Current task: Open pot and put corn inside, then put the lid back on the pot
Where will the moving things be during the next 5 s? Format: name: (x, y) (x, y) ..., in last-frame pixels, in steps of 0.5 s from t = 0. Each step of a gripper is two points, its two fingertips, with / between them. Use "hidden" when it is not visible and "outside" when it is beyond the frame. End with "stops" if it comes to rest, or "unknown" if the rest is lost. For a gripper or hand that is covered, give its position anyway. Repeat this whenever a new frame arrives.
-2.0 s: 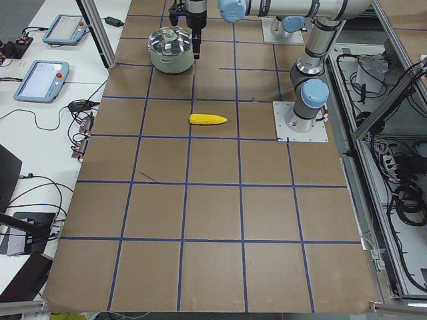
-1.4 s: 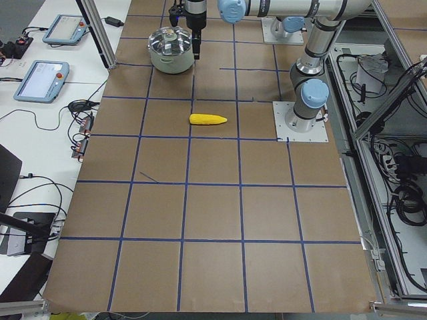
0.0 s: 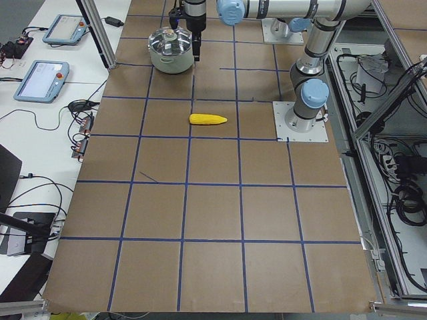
glass pot lid: (170, 41) (170, 41) (170, 41) (170, 41) (170, 41) (170, 41) (170, 41) (170, 38) (169, 32) (168, 27) hidden
robot's left gripper: (197, 61)/(198, 47) (197, 61)/(198, 48) (197, 61)/(198, 48) (197, 61)/(198, 48) (197, 61)/(198, 48) (197, 61)/(198, 47) (197, 61)/(198, 47) (197, 61)/(199, 47) (197, 60)/(198, 46) (198, 62)/(199, 49) (198, 82)/(201, 69)
robot's right gripper: (181, 15)/(181, 5) (174, 32)/(174, 22) (173, 37)/(173, 27) (175, 40)/(175, 31) (177, 41)/(176, 32) (173, 41)/(173, 33) (172, 41)/(171, 33) (172, 40)/(171, 34) (171, 36)/(170, 30) (169, 14)/(168, 8) outside

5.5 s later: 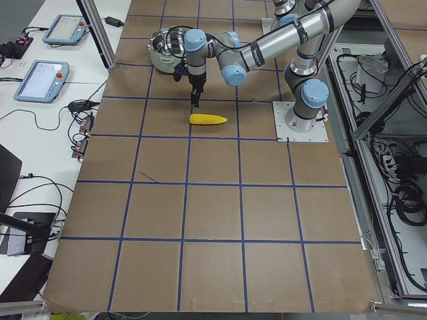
yellow corn cob: (207, 119) (207, 119) (207, 119) (202, 106) (194, 88) (185, 69) (176, 51) (169, 37) (170, 43) (171, 47) (171, 47)
robot's left gripper: (197, 105)/(201, 91) (199, 119)/(203, 105) (200, 125)/(203, 112) (198, 119)/(199, 113) (187, 88)/(187, 84) (171, 50)/(172, 46) (163, 37)/(164, 33) (163, 39)/(164, 35) (160, 42)/(163, 36) (157, 38)/(162, 27) (162, 43)/(166, 31)

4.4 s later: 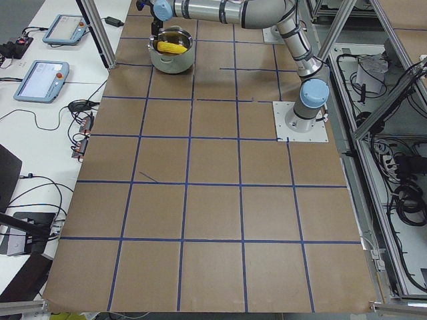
glass pot lid: hidden hidden (156, 13) (160, 28) (163, 35) (164, 37) (166, 38) stops
robot's left gripper: (157, 39)/(162, 28) (160, 41)/(164, 29) (178, 57)/(179, 43) (189, 60)/(190, 46) (189, 56)/(190, 43) (192, 57)/(194, 43) stops
robot's right gripper: outside outside (158, 11)/(159, 5) (162, 27)/(162, 21) (164, 34)/(165, 28) (165, 38)/(166, 32) (166, 37)/(166, 31) (170, 36)/(170, 30) (172, 38)/(173, 32) (171, 37)/(171, 31) (169, 39)/(170, 33)

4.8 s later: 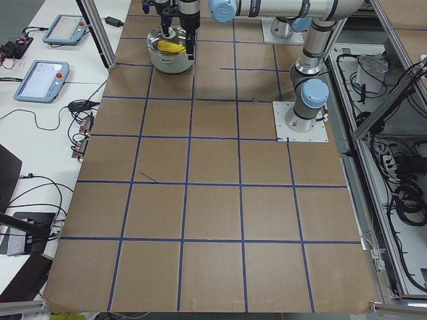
robot's right gripper: (170, 38)/(170, 32) (168, 39)/(168, 33) (167, 38)/(167, 32) (169, 39)/(169, 33) (169, 39)/(170, 33) (170, 39)/(170, 33) (170, 40)/(170, 34) (170, 40)/(171, 34) (172, 40)/(172, 34) (169, 38)/(170, 32) (161, 25)/(163, 16)

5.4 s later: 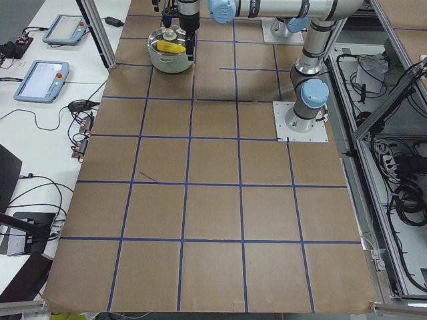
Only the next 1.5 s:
robot's right gripper: (159, 14)/(161, 5) outside outside outside

